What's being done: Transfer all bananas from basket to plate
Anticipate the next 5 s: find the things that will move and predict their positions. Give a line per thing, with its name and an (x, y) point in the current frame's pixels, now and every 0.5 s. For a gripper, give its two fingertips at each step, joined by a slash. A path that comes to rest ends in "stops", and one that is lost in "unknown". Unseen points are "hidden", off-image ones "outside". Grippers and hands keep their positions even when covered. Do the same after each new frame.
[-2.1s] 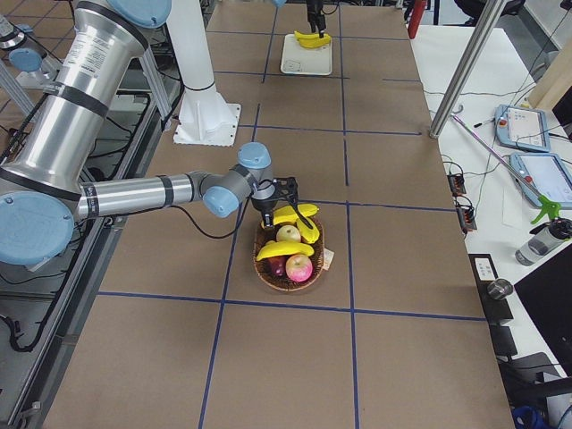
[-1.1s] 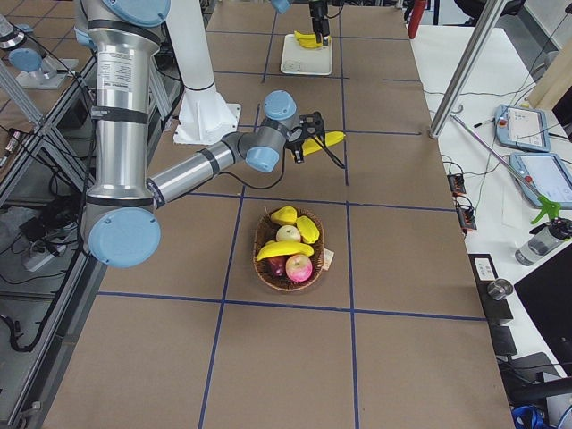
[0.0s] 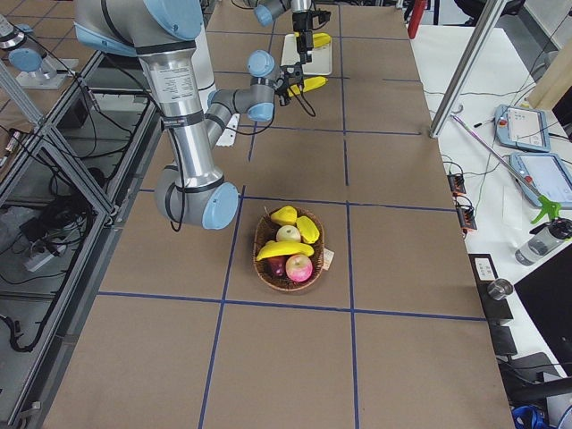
yellow banana: (306, 86) (302, 81) (299, 76) (297, 72) (297, 72) (297, 72) (299, 70) (305, 68) (305, 62) (305, 52) (310, 42)
robot's left gripper: (303, 66)/(309, 64) (303, 67)/(309, 65) (303, 73)/(308, 71) (300, 76)/(305, 75) (301, 77)/(303, 76) (301, 77)/(303, 77) (302, 77)/(304, 76) (308, 76)/(310, 77) (313, 66)/(316, 69) (313, 49)/(316, 52) (315, 36)/(318, 39)
robot's right gripper: (288, 91)/(289, 99) (283, 85)/(284, 93) (279, 79)/(280, 87) (279, 77)/(280, 85) (279, 77)/(280, 85) (279, 71)/(280, 86) (280, 64)/(281, 86) (287, 73)/(288, 96) (296, 101)/(296, 123) (302, 133)/(305, 153) (303, 149)/(309, 169)

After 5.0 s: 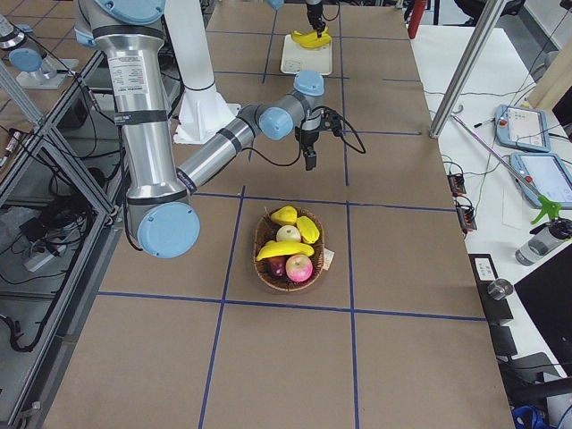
robot's left gripper: (315, 36)/(318, 39) (319, 41)/(323, 43) (319, 45)/(323, 47) (319, 33)/(330, 36) (320, 28)/(329, 29) (317, 38)/(322, 39) stops
robot's right gripper: (303, 149)/(309, 169) (301, 158)/(308, 178) (300, 159)/(307, 178) (301, 159)/(308, 179) (290, 176)/(298, 196) (276, 203)/(286, 224) (274, 231)/(283, 253) (272, 240)/(281, 260) (272, 245)/(280, 262) (271, 248)/(277, 259) (273, 247)/(278, 256)

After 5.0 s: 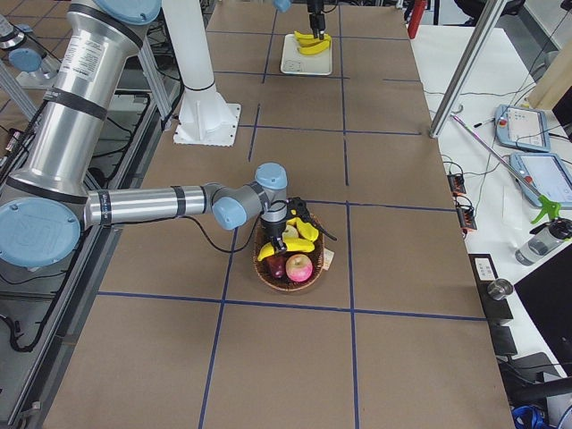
yellow banana: (286, 247) (300, 238) (309, 205) (316, 169) (317, 133) (307, 99) (303, 82) (302, 78) (302, 76) stops
robot's left gripper: (316, 41)/(321, 42) (315, 42)/(320, 44) (315, 46)/(319, 47) (314, 50)/(320, 49) (314, 54)/(320, 51) (312, 58)/(320, 54) (308, 65)/(316, 62) (305, 72)/(313, 71) (304, 76)/(311, 75) (304, 79)/(310, 78) (304, 80)/(308, 79)
robot's right gripper: (273, 247)/(278, 256) (286, 240)/(290, 249) (296, 216)/(300, 225) (304, 173)/(306, 183) (301, 128)/(302, 138) (292, 95)/(293, 105) (288, 78)/(289, 88) (286, 72)/(287, 81) stops

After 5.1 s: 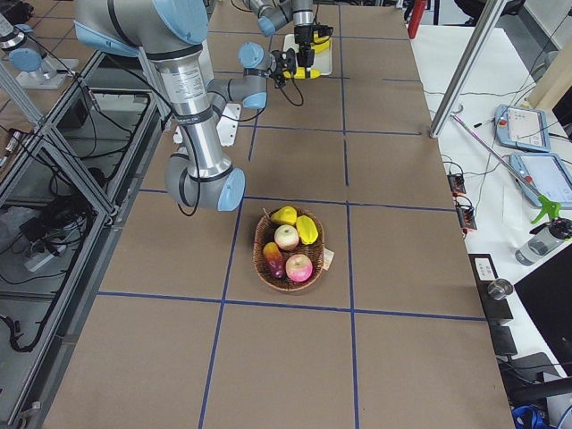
yellow banana: (301, 73) (305, 70) (309, 66) (309, 57) (306, 44) (307, 40) (311, 45) (315, 50) (316, 53) stops
robot's left gripper: (304, 80)/(308, 79) (305, 78)/(308, 78) (311, 74)/(314, 74) (316, 63)/(320, 65) (312, 45)/(315, 48) (316, 39)/(320, 42) (322, 46)/(327, 48) (325, 48)/(330, 49) (321, 45)/(331, 48) (314, 27)/(322, 34) (314, 10)/(314, 19)
robot's right gripper: (286, 70)/(287, 79) (284, 62)/(286, 82) (291, 71)/(292, 93) (303, 108)/(305, 129) (304, 152)/(311, 172) (299, 184)/(311, 205) (298, 190)/(310, 211) (298, 190)/(310, 211) (298, 190)/(310, 212) (296, 202)/(308, 224) (292, 226)/(306, 251)

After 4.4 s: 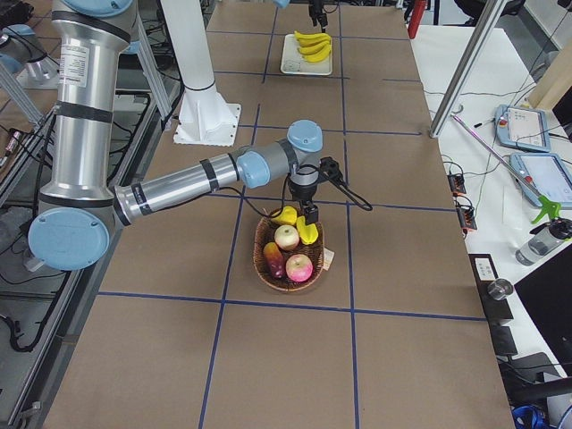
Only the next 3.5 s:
robot's left gripper: (315, 29)/(323, 35) (314, 12)/(315, 21) outside/(309, 6) outside/(305, 1) outside stops
robot's right gripper: (296, 200)/(308, 222) (292, 223)/(306, 247) (289, 251)/(303, 278) (280, 263)/(290, 292) (275, 269)/(281, 300) stops

